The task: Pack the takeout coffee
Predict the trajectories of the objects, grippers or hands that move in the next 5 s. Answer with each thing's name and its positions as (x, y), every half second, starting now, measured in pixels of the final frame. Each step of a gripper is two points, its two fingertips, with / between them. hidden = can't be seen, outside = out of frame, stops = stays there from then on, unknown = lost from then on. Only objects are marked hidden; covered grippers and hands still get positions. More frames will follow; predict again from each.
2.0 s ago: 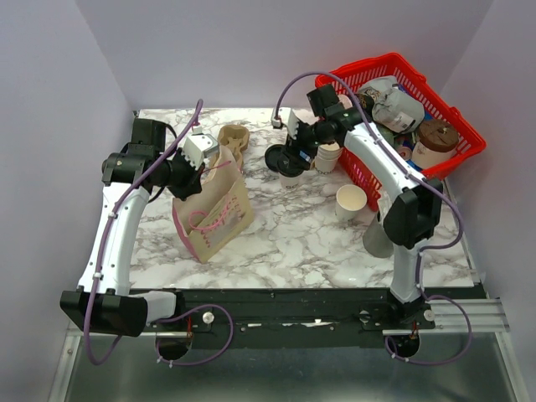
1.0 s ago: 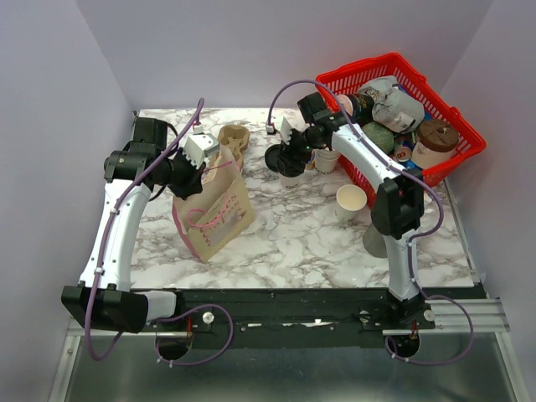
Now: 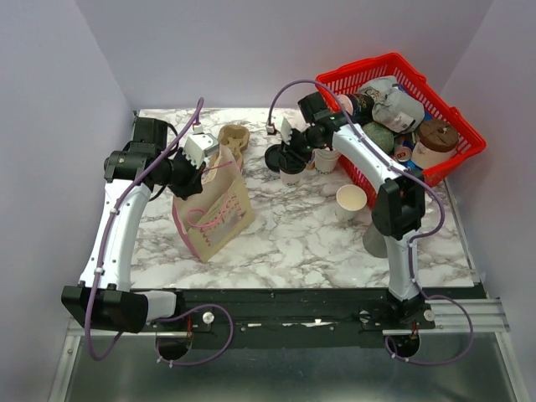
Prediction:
white coffee cup with black lid: (291, 170) (291, 170) (291, 170) (291, 170) (289, 171) (288, 175) (287, 179) (286, 195) (286, 212) (286, 229) (280, 222)
robot's left gripper: (202, 190)/(202, 190) (202, 189)/(202, 189) (202, 189)/(202, 189) (202, 189)/(202, 189) (203, 185)/(203, 185) (203, 184)/(203, 184) (203, 184)/(203, 184) (204, 186)/(204, 186) (200, 185)/(207, 192) (192, 169)/(213, 187) (186, 161)/(209, 183)
robot's right gripper: (287, 168)/(290, 159) (288, 169)/(293, 152) (286, 171)/(291, 154) (284, 164)/(290, 147) (286, 164)/(294, 147) (285, 168)/(293, 148) (285, 174)/(290, 154) (293, 185)/(294, 161) (306, 235)/(294, 210) (299, 230)/(280, 212) (290, 223)/(271, 209)

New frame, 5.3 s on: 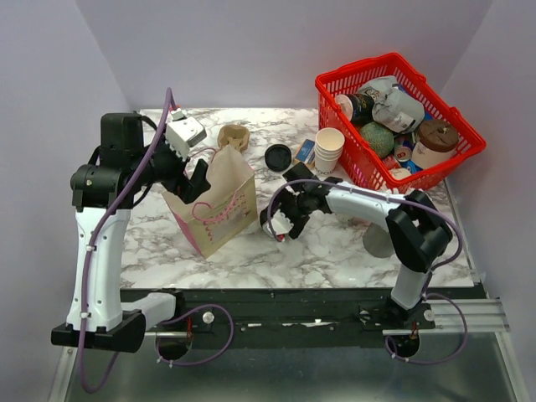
white coffee cup with black lid: (276, 219) (284, 200) (293, 190) (297, 186) (297, 186) (297, 185) (295, 184) (294, 183) (289, 186) (270, 188) hidden
robot's left gripper: (187, 161)/(210, 185) (230, 162)/(244, 196) (266, 176)/(273, 208) (276, 169)/(282, 202) (282, 167)/(289, 200) (285, 167)/(292, 200) (284, 166)/(291, 197) (284, 167)/(291, 196) (281, 166)/(288, 194) (253, 169)/(261, 199) (181, 139)/(203, 168)
robot's right gripper: (287, 222)/(272, 206) (287, 218)/(286, 192) (293, 204)/(299, 175) (293, 202)/(298, 173) (293, 201)/(298, 172) (293, 201)/(298, 172) (292, 200)/(297, 171) (292, 199)/(297, 171) (291, 197)/(297, 167) (299, 168)/(312, 129) (262, 134)/(273, 103)

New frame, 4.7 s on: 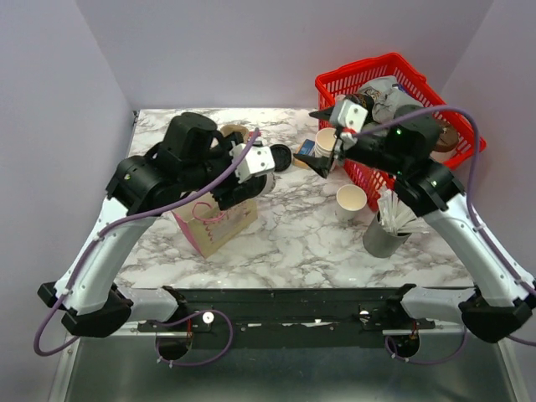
paper bag with pink handles: (214, 202) (214, 202) (214, 202) (214, 202) (210, 201) (238, 194) (248, 190) (249, 189) (252, 189) (257, 198) (256, 206)
white coffee cup with black lid: (259, 183) hidden hidden (144, 134) (152, 135) (195, 168) (218, 199) (231, 191) (247, 190) hidden hidden
robot's left gripper: (240, 162)/(250, 193) (161, 137)/(188, 162) (104, 130)/(143, 146) (109, 135)/(147, 150) (119, 139)/(156, 154) (165, 163)/(190, 188) (189, 186)/(206, 215) (204, 172)/(215, 202) (230, 172)/(236, 204) (242, 181)/(242, 212) (247, 192)/(245, 222)
robot's right gripper: (295, 151)/(310, 114) (250, 138)/(256, 109) (224, 157)/(223, 129) (214, 172)/(209, 152) (218, 162)/(218, 162) (254, 162)/(254, 162) (270, 169)/(270, 169) (269, 162)/(269, 162) (270, 162)/(270, 162) (278, 172)/(278, 172) (279, 177)/(279, 177)

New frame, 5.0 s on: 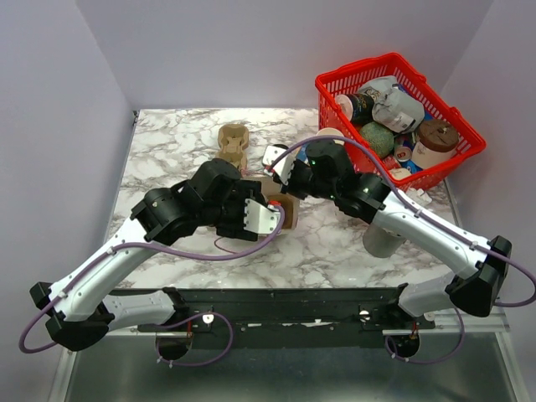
paper bag with pink handles: (256, 206) (247, 191) (251, 201) (250, 203) (250, 204) (254, 204) (255, 204) (250, 207) (247, 213) (251, 217) (252, 220)
robot's left gripper: (247, 192)/(245, 222) (247, 187)/(246, 216) (243, 188)/(242, 216) (242, 189)/(241, 216) (242, 193)/(241, 220) (248, 190)/(249, 218) (250, 187)/(253, 215) (245, 191)/(245, 217) (239, 192)/(238, 218) (235, 196)/(233, 222) (234, 198)/(234, 224)
robot's right gripper: (279, 177)/(279, 177) (274, 161)/(274, 161) (273, 174)/(273, 174) (275, 178)/(275, 178) (275, 177)/(275, 177) (275, 176)/(275, 176) (275, 176)/(275, 176) (276, 177)/(276, 177) (275, 187)/(275, 187) (275, 188)/(275, 188) (270, 188)/(270, 188)

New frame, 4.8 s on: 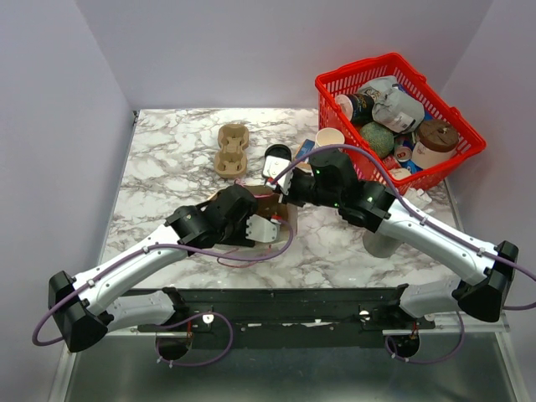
paper bag with pink handles: (253, 219) (250, 220) (247, 220) (247, 220) (248, 218) (249, 216) (249, 213) (250, 211) (250, 209) (250, 209) (254, 213)
robot's left gripper: (232, 201)/(231, 227) (232, 197)/(233, 223) (229, 201)/(229, 225) (226, 200)/(229, 225) (226, 197)/(232, 220) (225, 197)/(232, 221) (222, 199)/(229, 223) (227, 204)/(236, 227) (231, 203)/(240, 227) (231, 200)/(238, 225) (232, 205)/(239, 229)
robot's right gripper: (271, 186)/(271, 186) (270, 189)/(270, 189) (269, 191)/(269, 191) (269, 195)/(269, 195) (269, 194)/(269, 194) (267, 190)/(267, 190) (266, 188)/(266, 188) (267, 184)/(267, 184) (266, 173)/(266, 173) (269, 170)/(269, 170) (272, 184)/(272, 184)

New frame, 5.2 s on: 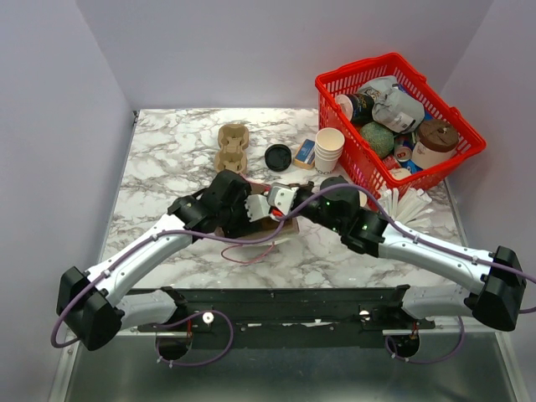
robot's left gripper: (235, 204)/(242, 228) (238, 201)/(245, 224) (237, 200)/(245, 223) (240, 200)/(248, 222) (242, 197)/(250, 219) (241, 196)/(250, 224) (245, 203)/(254, 230) (242, 197)/(252, 225) (242, 185)/(252, 213) (247, 176)/(260, 205) (245, 158)/(262, 188)
robot's right gripper: (273, 184)/(273, 184) (275, 183)/(275, 183) (276, 182)/(276, 182) (278, 181)/(278, 181) (282, 178)/(282, 178) (278, 182)/(278, 182) (275, 186)/(275, 186) (272, 185)/(272, 185) (271, 183)/(271, 183) (272, 182)/(272, 182) (270, 193)/(282, 167)

